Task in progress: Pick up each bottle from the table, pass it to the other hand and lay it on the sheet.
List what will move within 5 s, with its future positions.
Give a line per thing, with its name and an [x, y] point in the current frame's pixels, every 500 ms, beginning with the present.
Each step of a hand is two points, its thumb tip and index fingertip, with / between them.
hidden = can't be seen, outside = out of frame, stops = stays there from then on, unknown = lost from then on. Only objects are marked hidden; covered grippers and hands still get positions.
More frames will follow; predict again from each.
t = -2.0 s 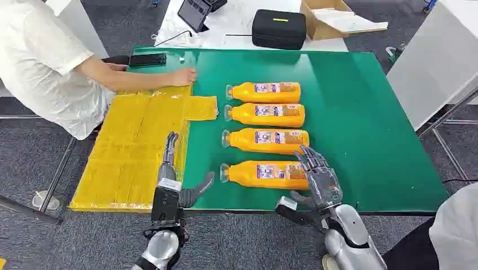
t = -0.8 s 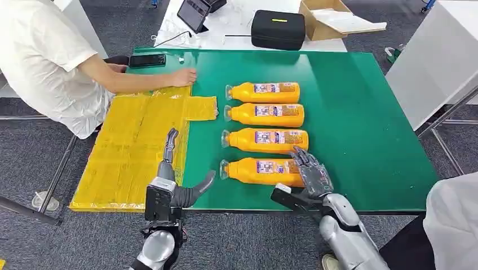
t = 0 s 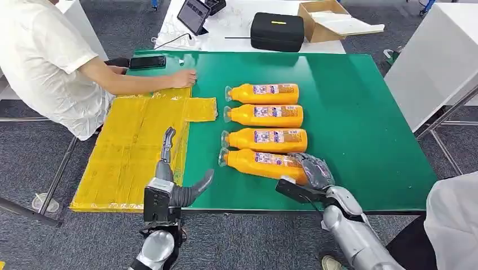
orange detergent bottle: [267, 164] [259, 168] [262, 165] [253, 162] [226, 167] [212, 171] [204, 171] [196, 169] [178, 167] [133, 161] [159, 163]
left robot hand: [212, 171]/[174, 129] [205, 177]/[166, 138] [194, 186]/[159, 150] [198, 193]/[175, 156] [212, 192]/[191, 155] [213, 188]/[191, 152] [209, 180]/[188, 150] [205, 175]/[181, 150] [190, 172]/[162, 148] [156, 166]/[113, 151] [171, 173]/[167, 143]
right robot hand: [285, 183]/[288, 154] [282, 191]/[285, 161] [282, 193]/[290, 161] [271, 193]/[283, 159] [248, 197]/[256, 160] [234, 201]/[240, 163] [225, 200]/[231, 163] [216, 211]/[226, 164] [221, 212]/[238, 163] [267, 198]/[300, 153] [276, 198]/[300, 145]
standing person's hand: outside outside outside outside outside outside outside outside outside [447, 83]/[430, 96] [426, 96]/[412, 109]

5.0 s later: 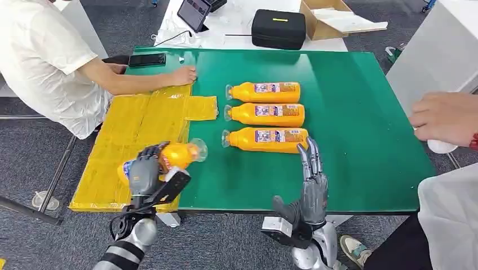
orange detergent bottle: [159, 163] [161, 168] [161, 163] [163, 162] [168, 165] [170, 166] [170, 166] [170, 166] [168, 145] [161, 93] [162, 87]
orange detergent bottle: [267, 140] [267, 140] [267, 140] [267, 140] [267, 140] [272, 143] [282, 159] [286, 165] [284, 161] [284, 154] [275, 152]
left robot hand: [171, 173]/[167, 143] [179, 181]/[179, 149] [183, 177]/[183, 142] [191, 179]/[187, 145] [204, 190]/[197, 147] [215, 196]/[196, 145] [218, 192]/[191, 142] [220, 189]/[193, 139] [223, 187]/[197, 138] [225, 186]/[199, 137] [222, 185]/[194, 142]
right robot hand: [276, 198]/[300, 145] [269, 196]/[288, 140] [266, 197]/[283, 143] [266, 200]/[281, 146] [264, 201]/[281, 150] [278, 197]/[293, 155] [293, 190]/[308, 148] [296, 185]/[310, 145] [294, 179]/[305, 143] [294, 171]/[303, 143] [288, 176]/[295, 147]
seated person's right hand: [190, 67]/[196, 72] [190, 69]/[196, 73] [190, 70]/[196, 75] [192, 73]/[198, 78] [209, 85]/[214, 94] [236, 124]/[234, 142] [250, 144]/[248, 163] [236, 150]/[235, 168] [200, 133]/[195, 150] [183, 88]/[173, 100] outside
standing person's hand: [426, 96]/[412, 109] [407, 111]/[394, 122] [420, 108]/[409, 119] outside outside outside outside outside [472, 24]/[463, 26] [463, 48]/[456, 35] outside

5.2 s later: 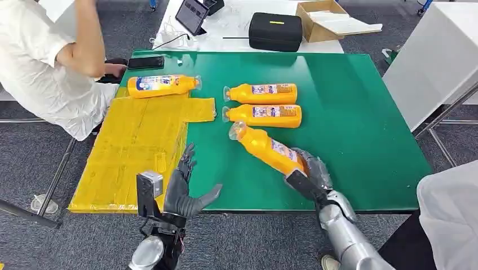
orange detergent bottle: [272, 151] [245, 161] [221, 168] [207, 168] [194, 167] [190, 165] [159, 159] [126, 151] [156, 167] [176, 170] [179, 170]
left robot hand: [220, 185]/[193, 145] [218, 190]/[193, 150] [216, 192]/[193, 153] [215, 185]/[191, 144] [214, 178]/[191, 138] [211, 176]/[197, 145] [181, 167]/[155, 145] [148, 157]/[111, 138] [170, 179]/[163, 148] [185, 190]/[190, 154] [187, 192]/[196, 153]
right robot hand: [285, 178]/[291, 149] [261, 189]/[266, 156] [238, 198]/[244, 162] [224, 198]/[230, 162] [211, 199]/[219, 162] [206, 203]/[215, 160] [244, 195]/[268, 144] [296, 176]/[339, 128] [268, 177]/[307, 130] [250, 176]/[287, 132] [247, 176]/[282, 132]
seated person's right hand: outside outside outside outside [208, 84]/[211, 93] [204, 103]/[208, 109] stops
standing person's hand: outside outside outside outside outside outside outside [467, 90]/[454, 99] [452, 101]/[439, 110] [440, 115]/[429, 123] [450, 109]/[439, 117]

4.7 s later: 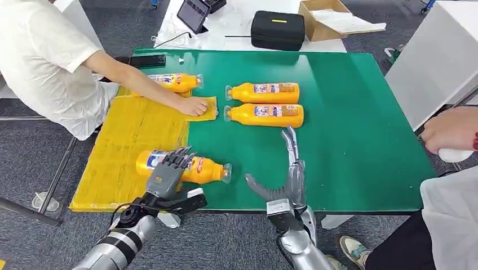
orange detergent bottle: [181, 167] [178, 172] [180, 170] [177, 175] [178, 172] [178, 172] [178, 172] [177, 172] [152, 148] [158, 107] [158, 107]
orange detergent bottle: [266, 115] [266, 115] [266, 115] [266, 115] [266, 115] [273, 119] [288, 166] [280, 167] stops
left robot hand: [187, 192]/[195, 153] [187, 192]/[196, 153] [188, 188]/[196, 152] [182, 198]/[190, 166] [179, 203]/[188, 164] [194, 198]/[195, 157] [202, 195]/[181, 146] [201, 188]/[164, 143] [202, 183]/[166, 142] [204, 180]/[167, 141] [204, 178]/[167, 140]
right robot hand: [247, 176]/[283, 132] [246, 177]/[282, 133] [247, 177]/[282, 134] [251, 182]/[285, 140] [253, 183]/[286, 141] [252, 183]/[284, 140] [256, 183]/[290, 139] [262, 195]/[280, 155] [293, 195]/[299, 157] [291, 187]/[300, 148] [292, 183]/[301, 145]
seated person's right hand: [204, 103]/[208, 110] [203, 103]/[206, 110] [202, 104]/[205, 110] [201, 102]/[204, 109] [212, 102]/[214, 112] [245, 110]/[240, 124] [261, 151]/[249, 164] [246, 154]/[241, 171] [184, 150]/[175, 161] [187, 102]/[178, 113] [196, 73]/[198, 74]
standing person's hand: [435, 119]/[424, 127] [459, 102]/[448, 110] outside outside outside outside outside outside outside outside [477, 48]/[470, 34]

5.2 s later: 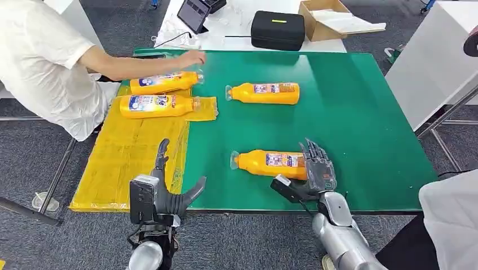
orange detergent bottle: [277, 164] [278, 157] [268, 156] [254, 156] [240, 157] [226, 162] [212, 169] [203, 171] [196, 167] [176, 165] [143, 165]
left robot hand: [205, 178]/[167, 139] [207, 178]/[170, 139] [208, 182]/[175, 145] [210, 187]/[181, 154] [211, 193]/[186, 162] [213, 190]/[190, 157] [216, 185]/[192, 149] [218, 180]/[196, 145] [213, 175]/[184, 147] [194, 171]/[160, 151] [166, 172]/[124, 159]
right robot hand: [292, 181]/[301, 143] [292, 175]/[300, 146] [282, 177]/[290, 148] [269, 180]/[277, 150] [256, 184]/[265, 152] [243, 191]/[250, 157] [230, 198]/[235, 161] [218, 202]/[223, 163] [210, 210]/[216, 162] [224, 210]/[236, 161] [271, 199]/[285, 155]
seated person's right hand: [199, 61]/[205, 59] [118, 29]/[116, 21] [108, 38]/[107, 34] [117, 57]/[117, 59] [125, 76]/[127, 84] [127, 80]/[129, 90] stops
standing person's hand: [477, 48]/[470, 34] [468, 58]/[462, 43] outside outside outside outside outside outside outside outside [450, 87]/[435, 101]

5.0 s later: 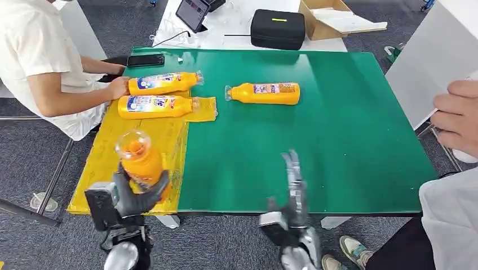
orange detergent bottle: [143, 165] [143, 170] [147, 171] [159, 164] stops
orange detergent bottle: [264, 92] [264, 92] [264, 92] [264, 92] [264, 92] [264, 92] [265, 93] [283, 124] [283, 156] [283, 164] [283, 162]
left robot hand: [166, 172]/[124, 159] [165, 179]/[143, 156] [168, 183]/[164, 152] [178, 177]/[182, 145] [182, 180]/[187, 147] [189, 185]/[195, 151] [196, 180]/[183, 138] [210, 188]/[185, 143] [223, 192]/[197, 146] [228, 191]/[202, 143] [233, 192]/[208, 142]
right robot hand: [271, 199]/[285, 155] [296, 190]/[317, 144] [309, 180]/[339, 133] [282, 171]/[324, 129] [275, 168]/[321, 130] [275, 169]/[319, 131] [273, 174]/[311, 136] [282, 181]/[305, 143] [296, 182]/[308, 145] [300, 180]/[307, 142] [297, 178]/[304, 139]
seated person's right hand: [128, 80]/[130, 89] [129, 80]/[131, 89] [130, 80]/[132, 89] [132, 79]/[134, 87] [130, 69]/[133, 77] [123, 47]/[129, 54] [238, 91]/[233, 102] [249, 127]/[247, 139] [248, 145]/[248, 162] [237, 148]/[236, 170] [193, 157]/[187, 168]
standing person's hand: [450, 87]/[435, 101] [442, 95]/[428, 107] [438, 101]/[426, 111] [458, 99]/[448, 108] [474, 95]/[465, 106] outside outside outside outside outside outside

